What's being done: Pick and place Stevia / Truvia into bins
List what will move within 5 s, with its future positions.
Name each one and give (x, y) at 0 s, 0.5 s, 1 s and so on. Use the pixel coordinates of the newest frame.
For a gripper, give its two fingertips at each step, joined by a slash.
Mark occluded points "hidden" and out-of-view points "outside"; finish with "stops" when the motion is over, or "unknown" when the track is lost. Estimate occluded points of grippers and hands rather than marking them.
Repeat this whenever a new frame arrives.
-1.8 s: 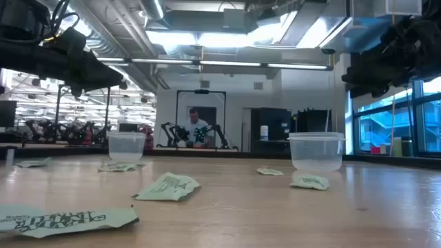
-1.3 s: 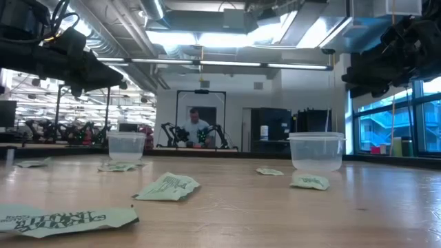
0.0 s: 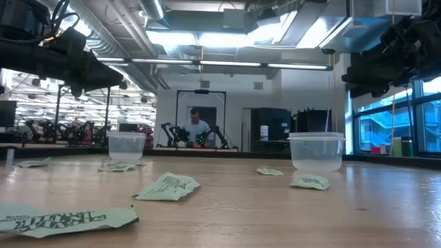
robot's left gripper: (121, 82)/(123, 78) (121, 82)/(123, 78) (121, 82)/(123, 78) (121, 82)/(123, 78) (121, 82)/(123, 79) (121, 80)/(123, 76) (129, 54)/(125, 47) (140, 53)/(137, 46) (111, 94)/(108, 91) (48, 127)/(53, 133) (52, 141)/(61, 148)
robot's right gripper: (347, 74)/(343, 80) (347, 74)/(343, 80) (346, 69)/(342, 75) (345, 56)/(341, 62) (344, 58)/(340, 63) (342, 64)/(340, 70) (341, 66)/(339, 72) (340, 69)/(340, 74) (340, 73)/(340, 78) stops

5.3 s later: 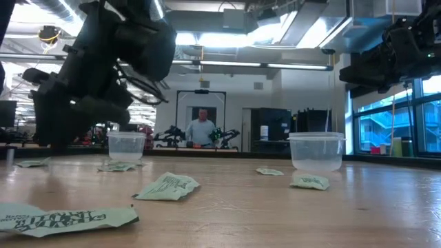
green stevia packet: (34, 163) (34, 163) (34, 163) (33, 163) (40, 163) (69, 145) (114, 114) (130, 115) (124, 134) (125, 142) (124, 148)
robot's left gripper: (42, 145)/(53, 153) (43, 147)/(54, 155) (34, 156)/(43, 166) (37, 162)/(40, 166) (40, 164)/(41, 165) (59, 148)/(59, 148) (113, 99)/(113, 99) (128, 109)/(128, 109) (123, 129)/(123, 129) (125, 130)/(126, 130) (137, 112)/(139, 114)

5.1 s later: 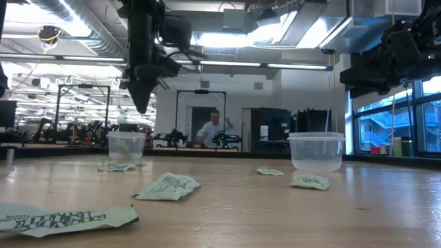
green stevia packet: (126, 163) (126, 163) (126, 163) (126, 163) (126, 163) (126, 163) (126, 163) (125, 163) (124, 162) (115, 160) (104, 144)
robot's left gripper: (142, 112)/(144, 112) (174, 101)/(173, 96) (155, 119)/(151, 122) (139, 142)/(135, 146) (136, 155)/(131, 158) (137, 157)/(131, 158) (134, 163)/(127, 165) (133, 164)/(127, 165) (131, 164)/(126, 165) (124, 162)/(120, 163) (113, 148)/(110, 149)

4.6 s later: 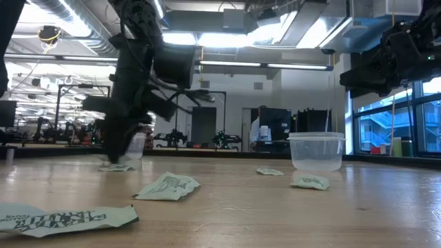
green stevia packet: (112, 159) (102, 140) (110, 138) (119, 135) (127, 133) (125, 138) (124, 144) stops
robot's left gripper: (117, 160)/(113, 161) (112, 142)/(109, 143) (130, 104)/(129, 104) (136, 113)/(137, 114) (134, 129)/(135, 130) (132, 129)/(134, 130) (124, 129)/(126, 131) (138, 114)/(140, 112) (157, 98)/(151, 92) (155, 111)/(153, 102) (131, 152)/(142, 149)

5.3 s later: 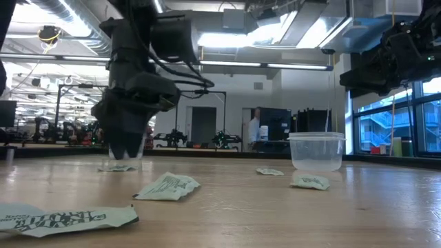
robot's left gripper: (119, 157)/(131, 155) (111, 155)/(124, 154) (115, 155)/(128, 154) (117, 155)/(130, 153) (110, 156)/(129, 151) (116, 156)/(136, 152) (115, 157)/(140, 155) (106, 167)/(135, 167) (104, 171)/(127, 172) (103, 171)/(121, 173) (102, 171)/(117, 173)

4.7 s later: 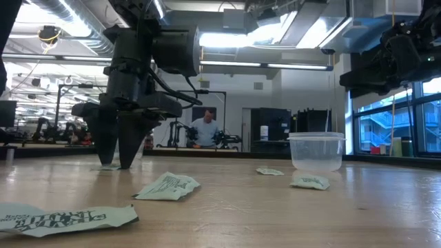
green stevia packet: (109, 167) (111, 165) (111, 163) (111, 161) (112, 160) (116, 162) (119, 164) (119, 165) (115, 164) (111, 158) (122, 129)
robot's left gripper: (103, 171)/(119, 173) (105, 168)/(118, 170) (111, 165)/(119, 166) (113, 164)/(119, 164) (117, 156)/(120, 156) (117, 156)/(122, 156) (123, 157)/(138, 155) (108, 170)/(124, 171) (105, 173)/(115, 174) (116, 163)/(118, 163) (129, 131)/(129, 131)

